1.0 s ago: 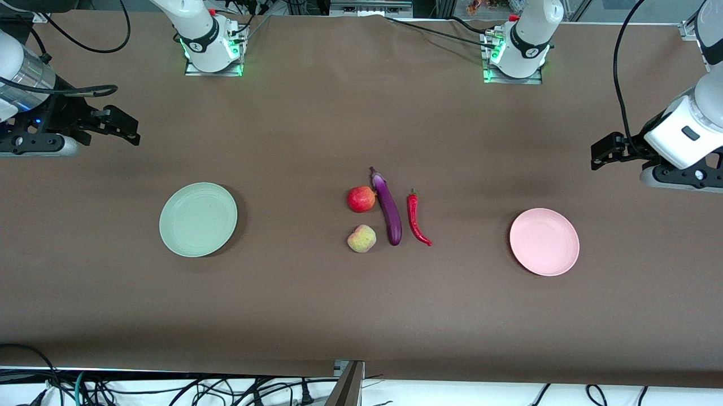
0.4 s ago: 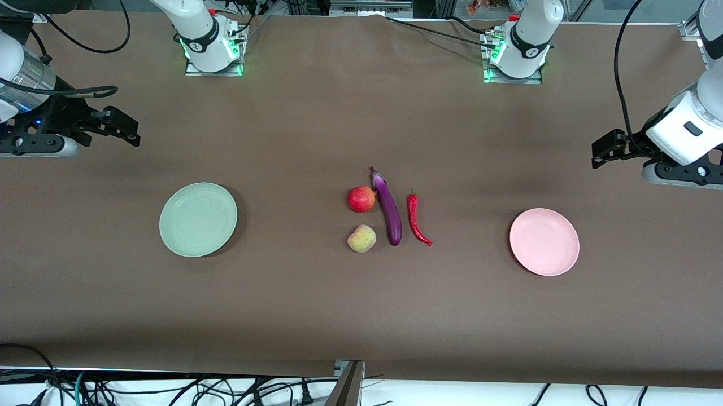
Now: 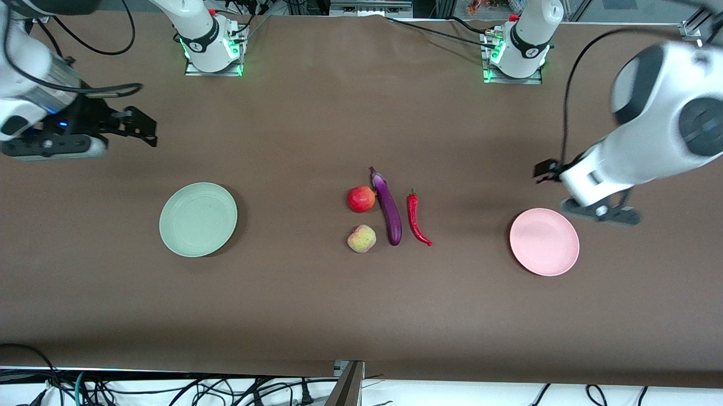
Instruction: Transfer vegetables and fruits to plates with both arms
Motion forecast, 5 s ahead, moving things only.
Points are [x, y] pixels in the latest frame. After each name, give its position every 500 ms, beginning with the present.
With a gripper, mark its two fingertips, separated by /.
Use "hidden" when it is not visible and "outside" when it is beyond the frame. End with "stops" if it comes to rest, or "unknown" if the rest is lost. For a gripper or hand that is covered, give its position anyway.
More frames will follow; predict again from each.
red pomegranate: [361, 200] [361, 200] [361, 200] [361, 200] [361, 200] [354, 201] [317, 205] [252, 212] [201, 218] hidden hidden
purple eggplant: [387, 208] [387, 208] [387, 208] [387, 208] [387, 208] [387, 208] [387, 208] [387, 208] [387, 208] [387, 208] [411, 209]
red chili pepper: [416, 220] [416, 220] [416, 220] [416, 220] [416, 220] [449, 223] [494, 228] [517, 234] [535, 238] stops
robot's left gripper: [539, 181]/[579, 189] [476, 219]/[510, 218] [421, 218]/[450, 215] [410, 218]/[438, 216] [410, 216]/[425, 215] [427, 220]/[433, 220] [518, 233]/[524, 235] [528, 231]/[545, 241] [470, 222]/[499, 233] [380, 216]/[409, 217] [385, 219]/[403, 218]
robot's right gripper: [112, 147]/[156, 144] [232, 186]/[269, 185] [314, 197]/[344, 205] [335, 190]/[362, 202] [346, 192]/[371, 204] [347, 195]/[368, 205] [299, 199]/[322, 208] [211, 219]/[238, 222] [185, 219]/[214, 222] [211, 218]/[242, 225] [259, 211]/[287, 225]

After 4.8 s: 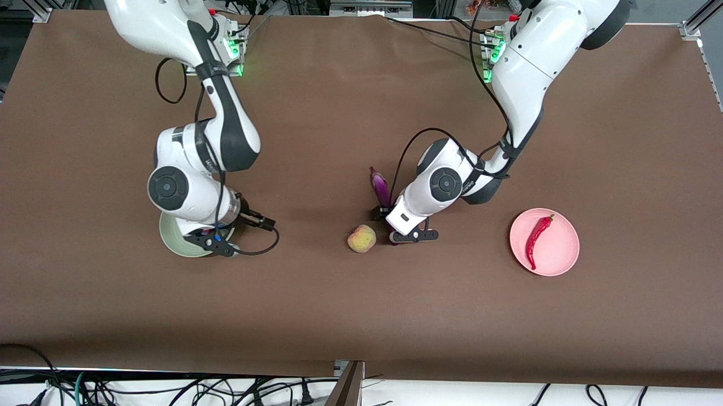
red pomegranate: hidden hidden hidden [207, 222] [207, 222] [207, 222] [202, 222] [194, 221] [187, 221] stops
yellow-pink peach: [361, 238] [361, 238] [361, 238] [359, 238] [344, 238] [329, 238] [292, 234] [242, 227] [196, 220] [208, 221] [213, 219]
purple eggplant: [387, 208] [444, 211] [500, 215] [548, 218] hidden hidden hidden hidden [559, 237] stops
robot's left gripper: [378, 217]/[404, 216] [408, 216]/[421, 215] [497, 227]/[510, 231] [538, 234]/[550, 240] [544, 236]/[559, 246] [539, 235]/[568, 254] [548, 223]/[584, 237] [582, 186]/[630, 182] [600, 143]/[648, 144] [590, 142]/[636, 143] [580, 148]/[626, 151]
robot's right gripper: [239, 214]/[268, 225] [294, 212]/[319, 230] [340, 219]/[359, 240] [355, 221]/[373, 241] [356, 228]/[371, 243] [342, 229]/[356, 240] [254, 224]/[273, 232] [196, 212]/[215, 215] [184, 211]/[204, 213] [203, 215]/[221, 218] [200, 216]/[223, 220]

